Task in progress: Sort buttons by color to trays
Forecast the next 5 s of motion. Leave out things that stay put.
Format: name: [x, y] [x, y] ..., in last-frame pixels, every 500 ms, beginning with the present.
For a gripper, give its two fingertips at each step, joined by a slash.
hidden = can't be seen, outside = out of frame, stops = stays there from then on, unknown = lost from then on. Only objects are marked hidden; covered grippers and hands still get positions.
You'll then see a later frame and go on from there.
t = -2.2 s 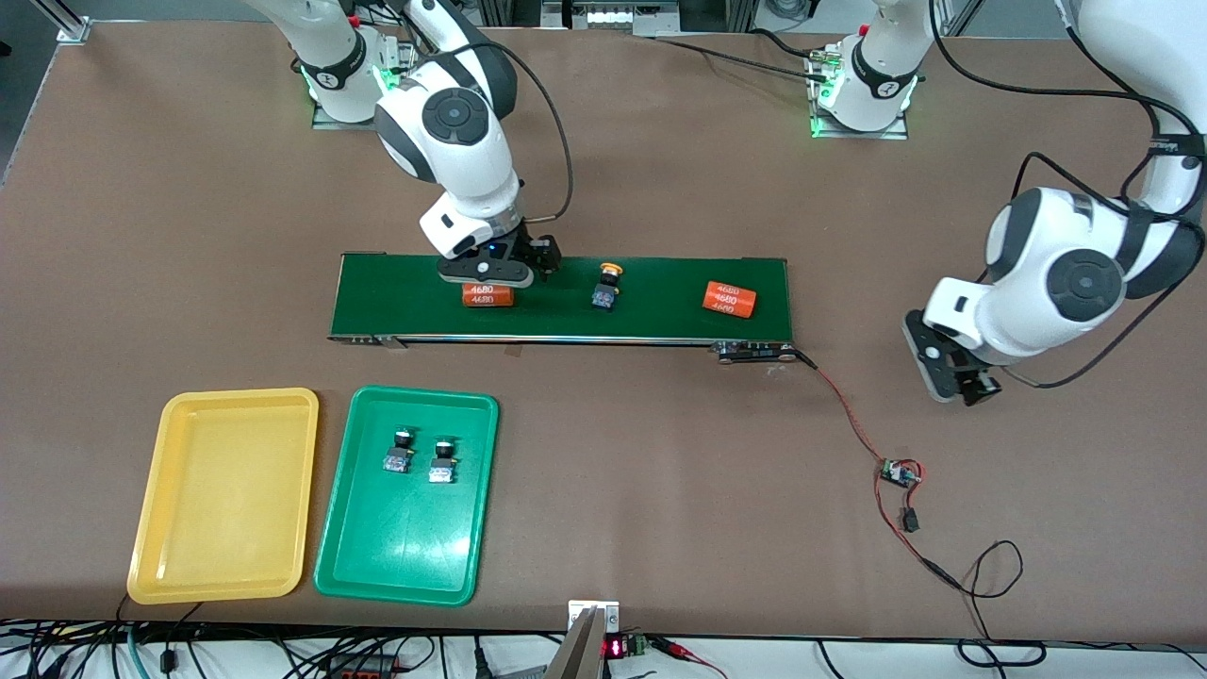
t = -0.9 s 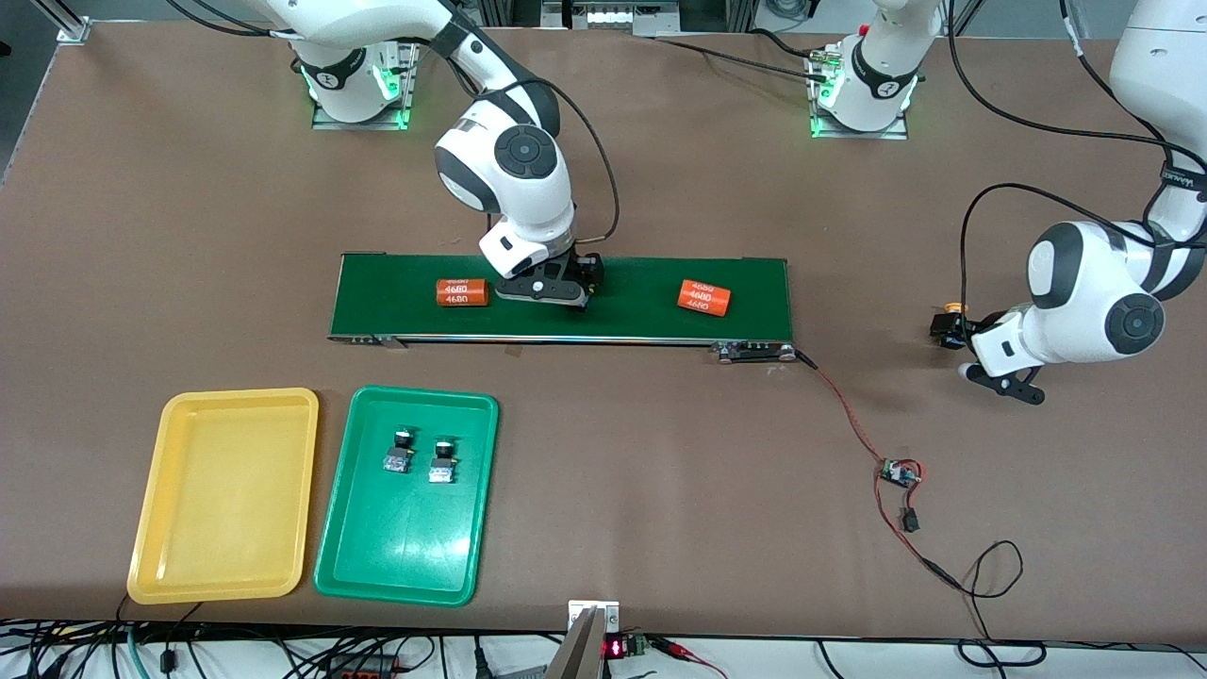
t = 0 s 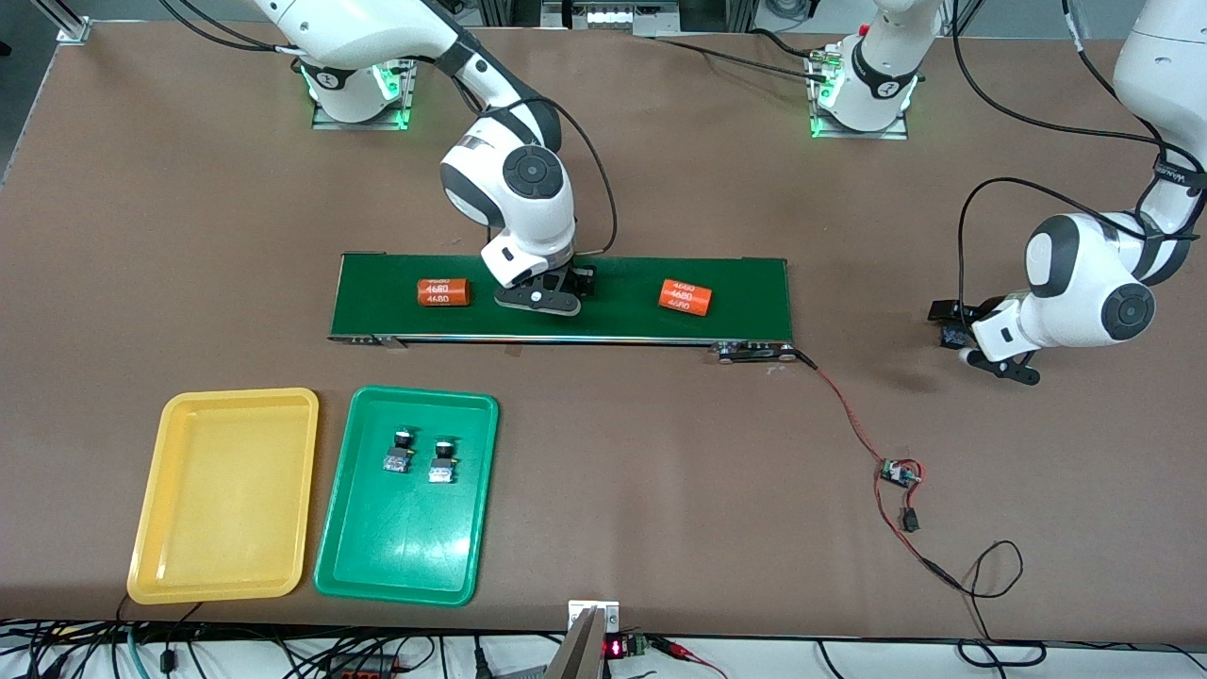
yellow push button: [560, 287] [545, 294] [474, 327] [358, 343] [247, 362] [206, 393] [184, 421] [184, 439] [187, 447] stops
yellow push button: [951, 324] [951, 324] [940, 329] [861, 317] [786, 290] [755, 288] [738, 288] [730, 289] [720, 289] [710, 289] [699, 289]
orange cylinder: [443, 292] [432, 292] [423, 292] [413, 292] [402, 292] [391, 291] [381, 290] [371, 290] [360, 290] [349, 293] [335, 299]
orange cylinder: [685, 296] [675, 296] [664, 296] [655, 296] [644, 296] [633, 296] [622, 296] [611, 296] [599, 296] [589, 295] [578, 294]
robot's left gripper: [932, 316]/[974, 330] [936, 317]/[956, 324] [934, 326]/[953, 334] [847, 317]/[869, 323] [774, 285]/[796, 288] [744, 282]/[766, 286] [730, 287]/[759, 292] [775, 321]/[831, 325] [914, 345]/[977, 335] [1040, 326]/[1114, 319] [1047, 309]/[1124, 305]
robot's right gripper: [532, 291]/[575, 298] [529, 312]/[551, 316] [462, 338]/[487, 340] [339, 365]/[366, 365] [230, 381]/[258, 380] [190, 412]/[217, 411] [165, 439]/[191, 436] [165, 456]/[191, 454] [167, 460]/[198, 457] [165, 461]/[204, 457] [165, 437]/[221, 434]

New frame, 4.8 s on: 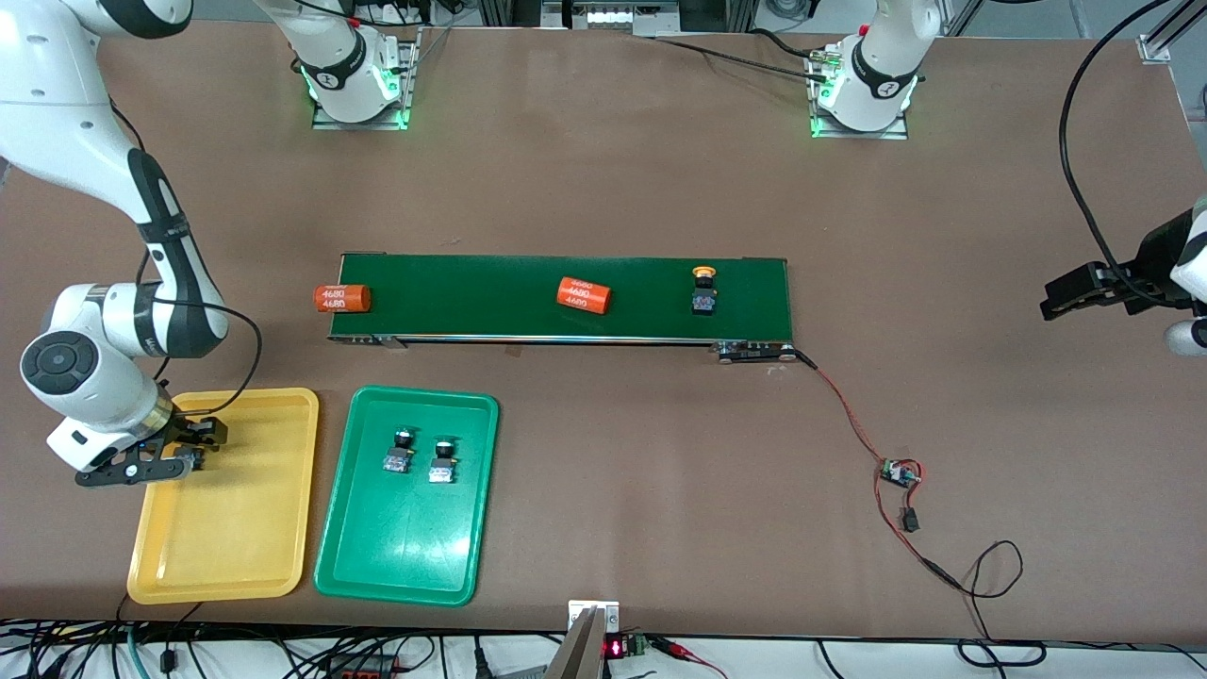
yellow push button: [703, 289] [692, 289] [681, 289] [669, 289] [656, 289] [644, 289] [632, 289] [621, 289] [610, 289] [599, 289] [588, 289]
orange cylinder: [341, 298] [325, 301] [280, 332] stops
orange cylinder: [583, 294] [571, 294] [560, 294] [548, 294] [536, 294] [525, 294] [513, 294] [500, 294] [489, 292] [478, 292] [468, 292]
robot's left gripper: [1045, 313]/[1121, 308] [1056, 307]/[1133, 302] [1047, 306]/[1125, 302] [1050, 306]/[1128, 302] [1043, 299]/[1123, 296] [1047, 291]/[1127, 287] [1051, 286]/[1131, 281] [1054, 286]/[1134, 281] [1058, 288]/[1134, 282] [1062, 293]/[1139, 287] [1045, 292]/[1122, 288]
robot's right gripper: [158, 451]/[212, 447] [183, 414]/[239, 414] [197, 363]/[256, 368] [273, 323]/[336, 331] [350, 304]/[411, 312] [423, 282]/[482, 293] [504, 268]/[559, 281] [532, 259]/[584, 275] [541, 257]/[592, 274] [543, 265]/[594, 279] [555, 269]/[606, 281]

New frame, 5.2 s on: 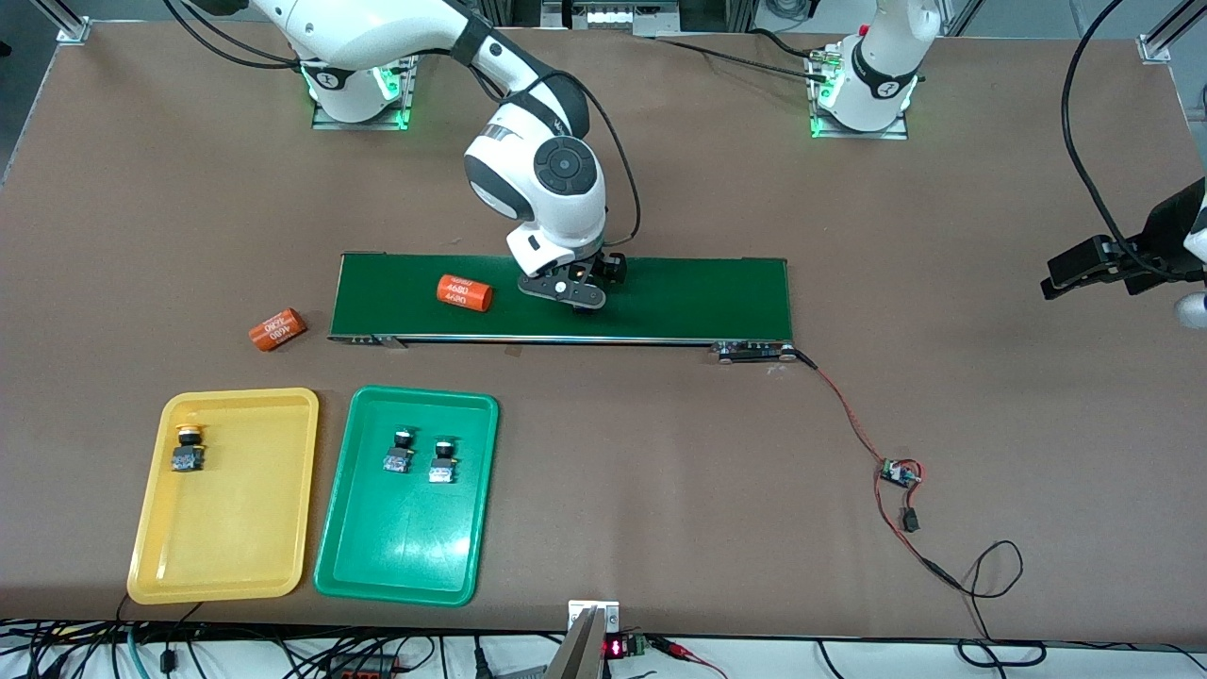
yellow push button: [585, 289] [567, 298] [550, 308] [506, 326] [400, 351] [291, 371] [227, 399] [230, 429] [232, 446] stops
orange cylinder: [464, 292] [453, 292] [442, 292] [436, 292] [417, 292] [410, 292] [398, 292] [387, 292] [376, 292] [364, 291] [352, 290]
robot's right gripper: [554, 271]/[604, 283] [543, 284]/[591, 296] [542, 305]/[565, 312] [502, 328]/[524, 335] [381, 370]/[407, 376] [273, 391]/[301, 392] [213, 424]/[241, 423] [216, 449]/[243, 448] [217, 463]/[242, 462] [205, 461]/[255, 460] [202, 443]/[260, 447]

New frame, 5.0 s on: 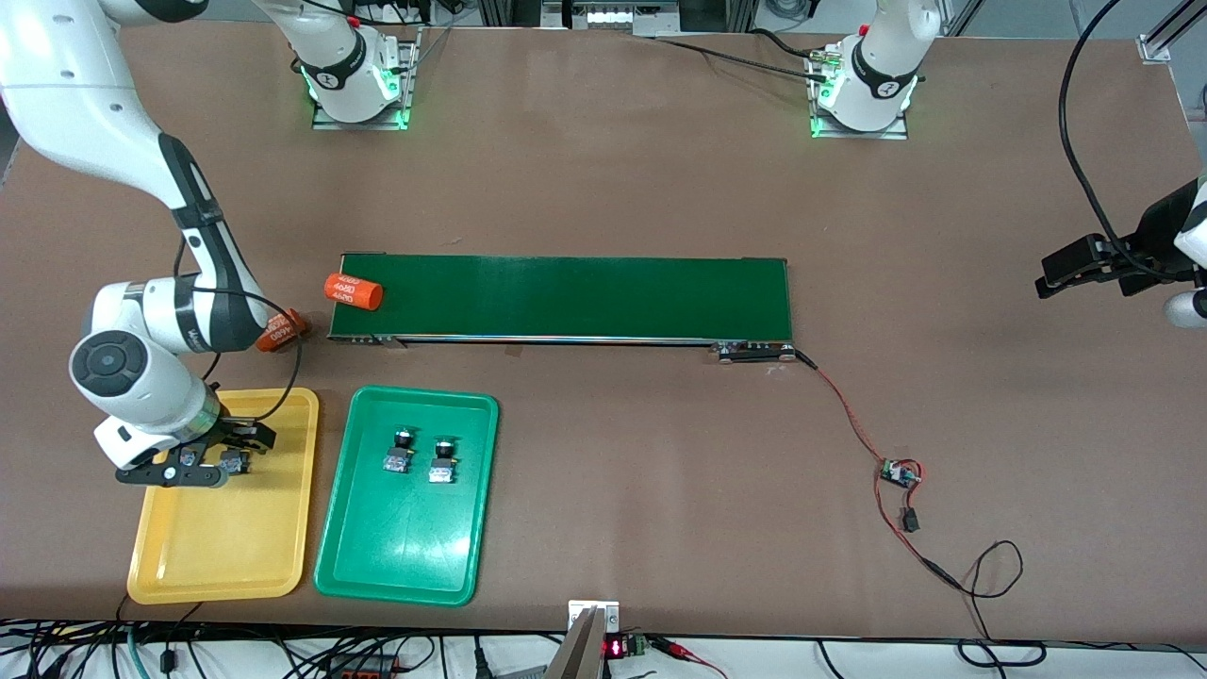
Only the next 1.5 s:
orange cylinder: [353, 290] [341, 290] [313, 287] [293, 278]
robot's right gripper: [202, 446]/[260, 449] [200, 403]/[260, 412] [140, 315]/[207, 330] [78, 231]/[154, 246]

